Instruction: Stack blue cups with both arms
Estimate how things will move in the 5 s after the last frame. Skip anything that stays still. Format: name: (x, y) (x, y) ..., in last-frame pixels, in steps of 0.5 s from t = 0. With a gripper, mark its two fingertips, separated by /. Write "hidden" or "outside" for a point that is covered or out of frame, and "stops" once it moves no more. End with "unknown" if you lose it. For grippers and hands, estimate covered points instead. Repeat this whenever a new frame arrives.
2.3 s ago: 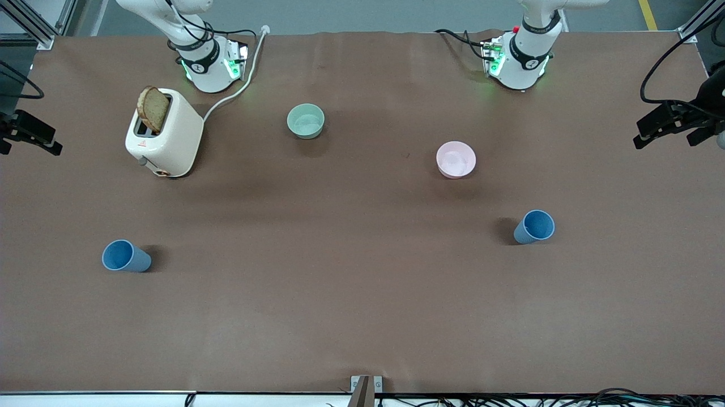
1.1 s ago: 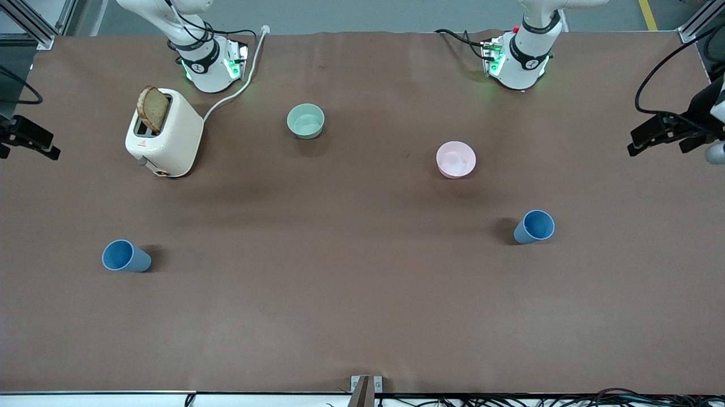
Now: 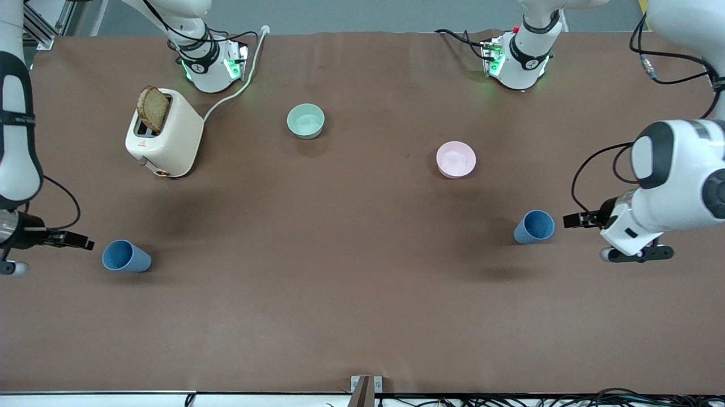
blue cup: (126, 257) (126, 257) (125, 258) (106, 237) (81, 205) (59, 177) (61, 167) (65, 163) (70, 164) (78, 164) (138, 167)
blue cup: (534, 227) (534, 227) (534, 227) (523, 230) (507, 235) (484, 236) (414, 221) hidden hidden hidden hidden
robot's left gripper: (567, 224)/(603, 222) (549, 226)/(581, 224) (541, 223)/(571, 221) (549, 223)/(556, 223) (555, 233)/(557, 233) (498, 240)/(500, 240) (421, 230)/(423, 230) (380, 206)/(382, 207) (366, 200)/(368, 201) (362, 204)/(370, 208) (352, 198)/(385, 210)
robot's right gripper: (62, 243)/(90, 246) (91, 250)/(111, 253) (105, 255)/(110, 256) (97, 260)/(98, 260) (44, 228)/(46, 228) (34, 169)/(36, 169) (37, 160)/(39, 160) (38, 160)/(40, 160) (47, 161)/(49, 161) (50, 161)/(52, 161) (92, 162)/(94, 162)

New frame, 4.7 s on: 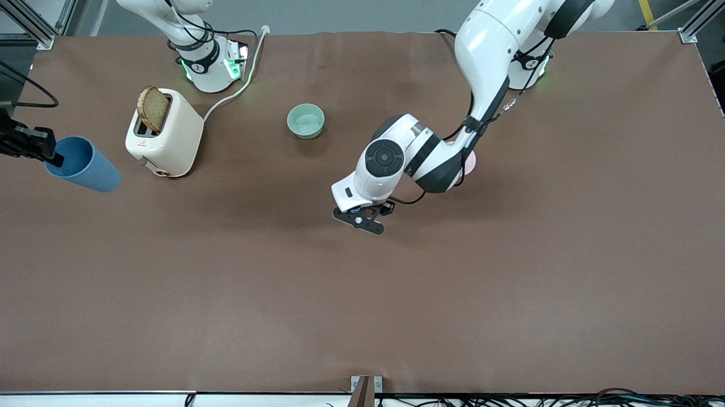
blue cup: (83, 164) (180, 169) (278, 174) (335, 179) (351, 184) (353, 188) (353, 195) stops
robot's left gripper: (354, 204)/(372, 211) (380, 209)/(417, 219) (515, 258)/(553, 254) (602, 241)/(647, 235) (656, 192)/(704, 183) (636, 169)/(683, 164) (628, 170)/(674, 165) (626, 166)/(672, 163) (626, 166)/(672, 163) (628, 159)/(675, 157) (636, 160)/(686, 158)
robot's right gripper: (59, 162)/(61, 162) (136, 165)/(138, 165) (262, 172)/(263, 172) (322, 178)/(324, 177) (333, 181)/(335, 181) (336, 186)/(338, 186) (331, 187)/(345, 186) (261, 194)/(297, 196) (103, 187)/(140, 195) (14, 151)/(57, 157) outside/(46, 122)

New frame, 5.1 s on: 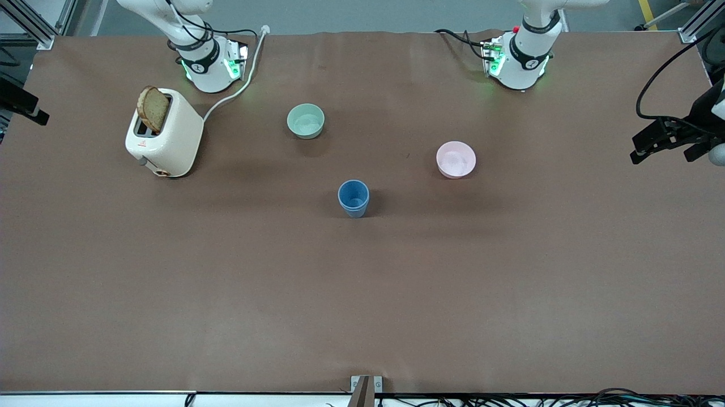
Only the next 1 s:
robot's right gripper: outside/(46, 121) outside/(46, 125) (7, 134)/(55, 134)

